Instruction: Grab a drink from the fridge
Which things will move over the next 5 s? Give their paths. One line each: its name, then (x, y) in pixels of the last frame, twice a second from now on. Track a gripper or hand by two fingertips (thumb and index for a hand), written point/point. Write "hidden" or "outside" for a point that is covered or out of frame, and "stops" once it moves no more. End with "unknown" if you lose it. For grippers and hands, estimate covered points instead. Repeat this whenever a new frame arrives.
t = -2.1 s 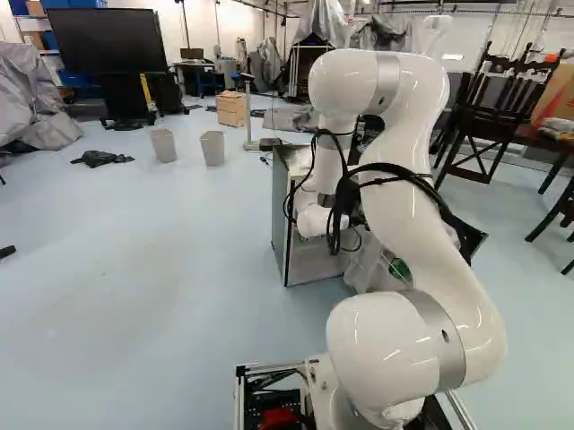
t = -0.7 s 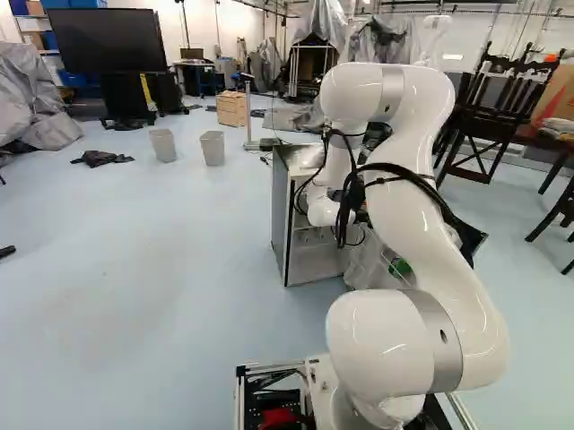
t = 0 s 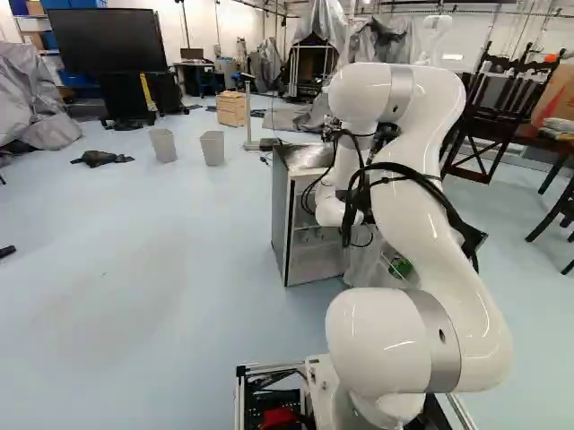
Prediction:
robot's right gripper: (382, 207)/(407, 228) (382, 204)/(408, 224) (383, 201)/(409, 221) (387, 201)/(413, 222) (387, 203)/(415, 221) (389, 204)/(414, 220) (398, 208)/(409, 214) (398, 207)/(409, 214) (397, 205)/(408, 211) (397, 198)/(408, 204) (393, 194)/(405, 199)

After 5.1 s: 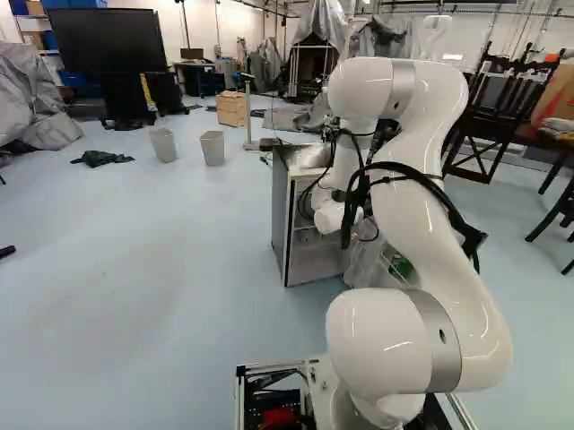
human hand: outside outside outside outside outside (3, 375)/(0, 394) (1, 293)/(0, 314) outside outside outside outside
robot's right gripper: (392, 194)/(403, 199) (379, 190)/(390, 194) (363, 187)/(375, 190) (343, 183)/(356, 185) (325, 186)/(337, 187) (309, 193)/(321, 192) (304, 190)/(317, 188) (307, 181)/(319, 180) (310, 171)/(323, 170) (314, 161)/(327, 160) (317, 151)/(329, 150)

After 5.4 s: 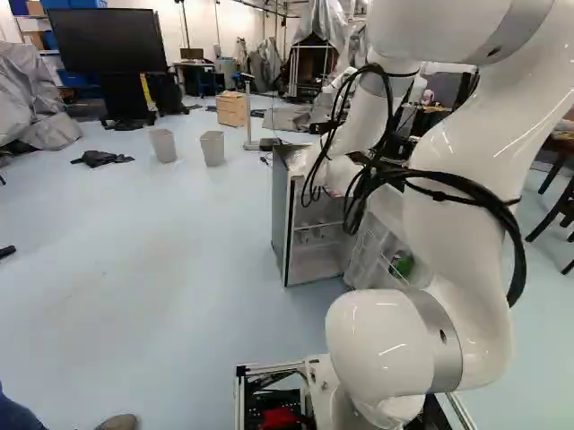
robot's right gripper: (317, 146)/(329, 145) (315, 142)/(327, 141) (314, 146)/(325, 146) (311, 150)/(327, 149) (305, 152)/(335, 150) (305, 152)/(336, 151) (308, 153)/(340, 151) (313, 154)/(347, 152) (330, 159)/(366, 161) (351, 165)/(389, 172) (369, 166)/(407, 178)

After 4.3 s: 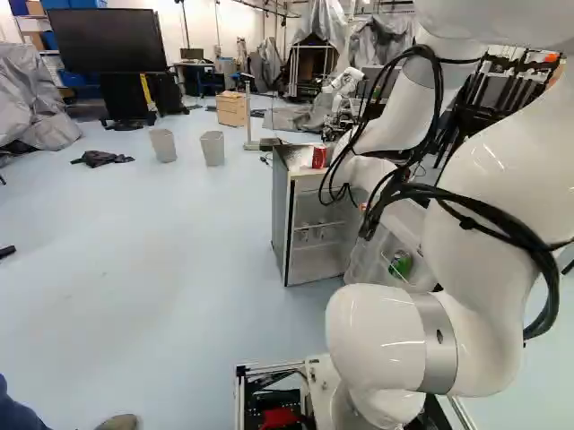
robot's right gripper: (343, 163)/(380, 167) (362, 167)/(400, 178) (377, 166)/(415, 180) (389, 167)/(426, 185) (400, 167)/(436, 189) (414, 163)/(450, 187) (427, 164)/(462, 191) (443, 167)/(478, 195) (451, 172)/(486, 200) (444, 181)/(476, 208) (438, 188)/(467, 215)

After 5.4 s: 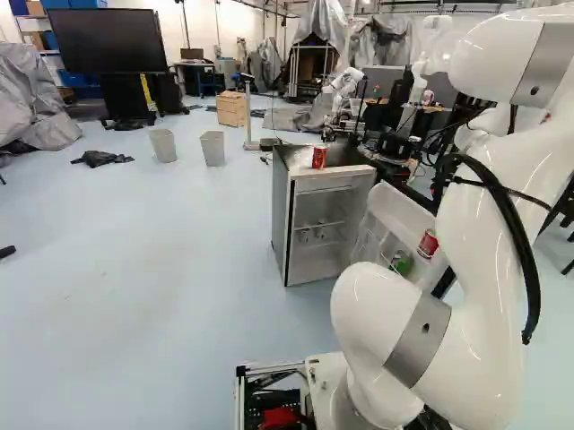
black mini fridge door: (408, 255) (408, 255) (408, 255) (406, 256) (398, 256) (387, 256) (377, 256) (362, 254) (346, 251) (336, 247) (332, 242)
green soda can: (401, 266) (401, 266) (401, 266) (398, 265) (388, 264) (375, 262) (363, 260) hidden hidden hidden hidden
red soda can: (429, 244) (429, 244) (429, 244) (424, 244) (411, 243) (395, 240) (378, 237) hidden hidden hidden hidden
robot's right gripper: (432, 196)/(460, 222) (430, 198)/(458, 225) (426, 199)/(454, 226) (419, 199)/(448, 226) (414, 199)/(443, 225) (409, 198)/(438, 224) (401, 198)/(430, 224) (391, 198)/(421, 223) (381, 198)/(411, 222) (370, 198)/(400, 222) (360, 203)/(393, 224)

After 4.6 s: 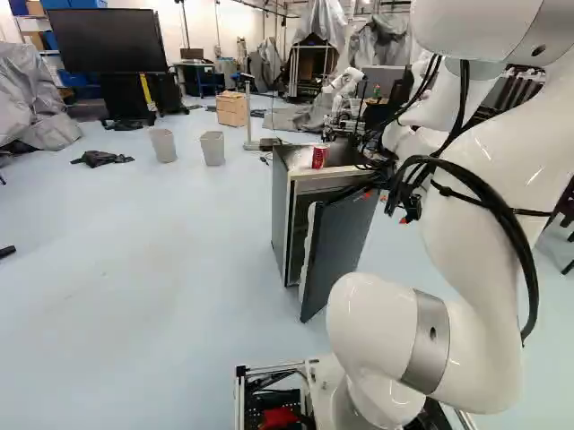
black mini fridge door: (335, 246) (332, 241) (330, 237) stops
robot's right gripper: (367, 199)/(398, 222) (359, 204)/(393, 224) (358, 208)/(396, 221) (351, 211)/(390, 216) (337, 209)/(372, 205) (330, 206)/(363, 200) (324, 205)/(356, 197) (322, 204)/(353, 196) (319, 202)/(350, 194) (316, 199)/(346, 191) (315, 197)/(344, 189)

